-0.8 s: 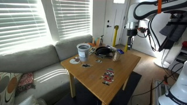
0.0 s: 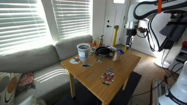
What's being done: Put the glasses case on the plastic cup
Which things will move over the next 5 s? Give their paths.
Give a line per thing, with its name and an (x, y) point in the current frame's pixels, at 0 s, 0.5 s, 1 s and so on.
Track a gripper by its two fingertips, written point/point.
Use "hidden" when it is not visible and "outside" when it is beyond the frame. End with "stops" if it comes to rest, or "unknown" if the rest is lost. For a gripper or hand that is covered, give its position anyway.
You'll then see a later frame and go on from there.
black glasses case: (103, 52) (103, 52) (103, 52) (103, 52) (103, 52) (103, 52) (104, 51) (104, 49) (104, 47) (103, 43) (102, 39)
gripper: (130, 48)/(128, 49) (118, 41)/(114, 41) (114, 42)/(110, 45) (113, 42)/(110, 45) (111, 42)/(111, 46) (106, 47)/(108, 51) (105, 50)/(106, 53) (105, 50)/(106, 51) (105, 50)/(105, 50) (104, 44)/(104, 44) (103, 39)/(103, 40)

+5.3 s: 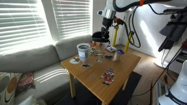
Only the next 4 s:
black glasses case: (101, 37) (91, 38) (81, 39) (79, 40) (80, 40) (82, 41) (83, 42) (82, 41) (81, 41)
gripper: (102, 40)/(102, 40) (92, 40)/(92, 40) (86, 42)/(86, 42) (84, 42)/(84, 43) (85, 43)/(85, 43) (86, 45)/(86, 45) (86, 45)/(86, 46) (84, 44)/(86, 47) (81, 36)/(86, 42)

